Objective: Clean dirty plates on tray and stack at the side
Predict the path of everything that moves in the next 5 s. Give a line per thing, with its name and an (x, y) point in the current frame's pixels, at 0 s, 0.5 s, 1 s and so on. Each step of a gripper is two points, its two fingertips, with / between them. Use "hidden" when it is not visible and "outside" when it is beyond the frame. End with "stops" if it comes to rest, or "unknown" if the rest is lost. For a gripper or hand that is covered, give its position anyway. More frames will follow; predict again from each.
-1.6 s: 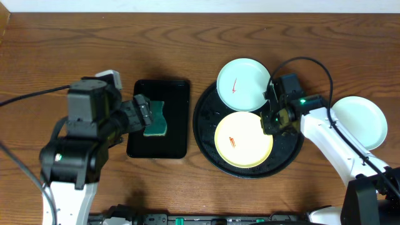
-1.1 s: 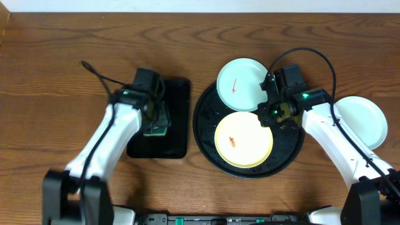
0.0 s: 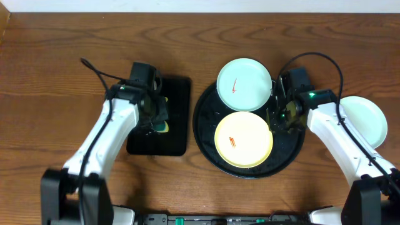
yellow plate: (244, 139) (243, 137) (242, 135) (242, 133) (241, 132) stops
pale green plate: (244, 84) (245, 82) (246, 81) (247, 79) (249, 78) (250, 78) (249, 78) (251, 78) (250, 78) (251, 78) (253, 77)
green and yellow sponge: (159, 116) (188, 122) (216, 129) (233, 131) (232, 126) (237, 126) (239, 129) (226, 124) (242, 128) (244, 134) (225, 121)
robot's left gripper: (158, 118)/(160, 118) (189, 127)/(191, 126) (230, 131)/(232, 130) (238, 136)/(240, 136) (213, 129)/(215, 129) (241, 130)/(243, 130) (236, 136)/(238, 136) (216, 127)/(218, 127) (245, 133)/(247, 132) (242, 139)/(243, 140) (215, 123)/(217, 123)
robot's right gripper: (269, 125)/(277, 125) (268, 132)/(269, 132) stops

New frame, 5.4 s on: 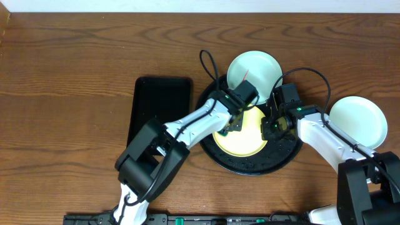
green and yellow sponge: (229, 121) (252, 133) (244, 127) (236, 122) (229, 117) (227, 117) (225, 117) (240, 111) (228, 107) (223, 108) (236, 115)
robot's left gripper: (225, 122)/(227, 123) (257, 138)/(259, 138) (225, 129)/(227, 129) (212, 120)/(214, 120) (235, 123)/(237, 123) (254, 139)/(255, 139) (218, 120)/(220, 120) (217, 112)/(219, 113) (206, 94)/(208, 94) (221, 97)/(223, 97) (224, 112)/(226, 112)

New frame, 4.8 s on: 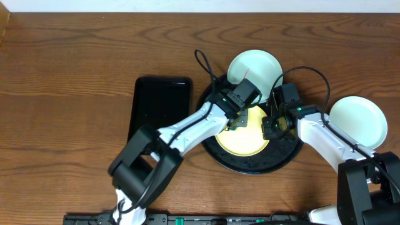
yellow plate: (242, 129) (242, 129) (242, 129) (242, 129) (242, 129) (242, 131) (242, 131) (242, 130) (241, 129) (210, 98) (167, 85)
green and yellow sponge: (235, 116) (238, 114) (239, 115) (240, 116) (241, 117) (231, 121) (189, 112) (158, 117) (159, 121) stops
robot's left gripper: (231, 115)/(232, 115) (219, 109)/(221, 110) (218, 118)/(220, 118) (231, 105)/(233, 105) (238, 118)/(240, 118) (240, 134)/(241, 134) (168, 103)/(171, 102) (146, 122)/(164, 116) (143, 118)/(166, 110) (138, 127)/(162, 119) (138, 129)/(162, 121)
robot's right gripper: (270, 132)/(270, 132) (270, 132)/(270, 132) (270, 132)/(270, 132) (270, 132)/(270, 132) (270, 132)/(270, 132) (270, 132)/(270, 132) (270, 132)/(270, 132) (269, 131)/(269, 131) (268, 124)/(268, 124) (232, 82)/(232, 82) (195, 72)/(195, 72)

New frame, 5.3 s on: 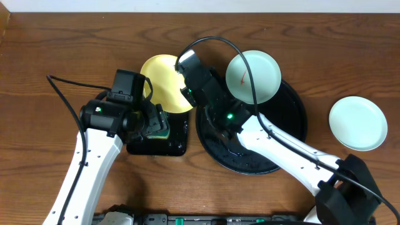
yellow plate: (169, 84) (167, 75) (165, 79) (166, 80) (167, 77) (167, 74) (181, 80) (226, 90) (287, 96) (350, 110) (363, 128)
robot's right gripper: (193, 69)/(193, 69) (191, 60)/(191, 60) (182, 62)/(182, 62) (182, 62)/(182, 62) (182, 59)/(182, 59) (181, 56)/(181, 56) (190, 59)/(190, 59) (236, 77)/(236, 77) (315, 93)/(315, 93) (385, 129)/(385, 129) (375, 118)/(382, 129)

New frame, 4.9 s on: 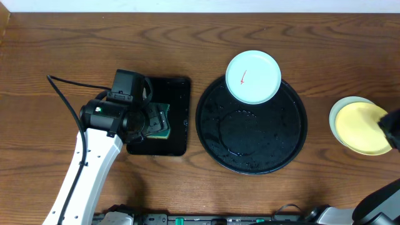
pale green plate: (253, 77) (253, 77) (253, 77) (254, 80) (257, 96) (254, 107) (252, 118) stops
robot's left gripper: (138, 130)/(163, 121) (138, 130)/(163, 121) (138, 130)/(163, 121) (138, 130)/(163, 121) (138, 130)/(163, 121) (138, 129)/(163, 121) (139, 127)/(163, 118) (139, 120)/(161, 115) (159, 125)/(163, 125) (153, 126)/(168, 124) (155, 113)/(164, 112)
robot's right gripper: (384, 125)/(390, 135) (300, 84)/(311, 87) (278, 81)/(286, 82) (279, 86)/(279, 86) (285, 108)/(285, 108) (275, 121)/(283, 122) (277, 115)/(282, 115) (277, 115)/(277, 115) stops

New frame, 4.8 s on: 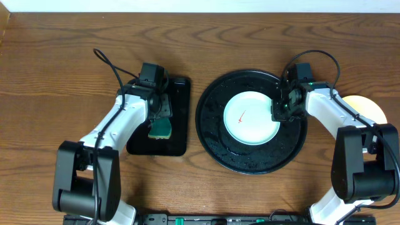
green and yellow sponge: (161, 121) (161, 122) (161, 122) (177, 112) (197, 100) (212, 99) (223, 106) (235, 112) (251, 121) (246, 117) (242, 112)
robot's left gripper: (147, 112)/(165, 109) (160, 113)/(161, 113) (149, 120)/(167, 118) (160, 122)/(161, 122) (172, 100)/(174, 100) (240, 103)/(241, 103) (252, 121)/(253, 121) (228, 114)/(230, 114) (258, 121)/(260, 121) (240, 119)/(242, 119) (232, 111)/(233, 111)

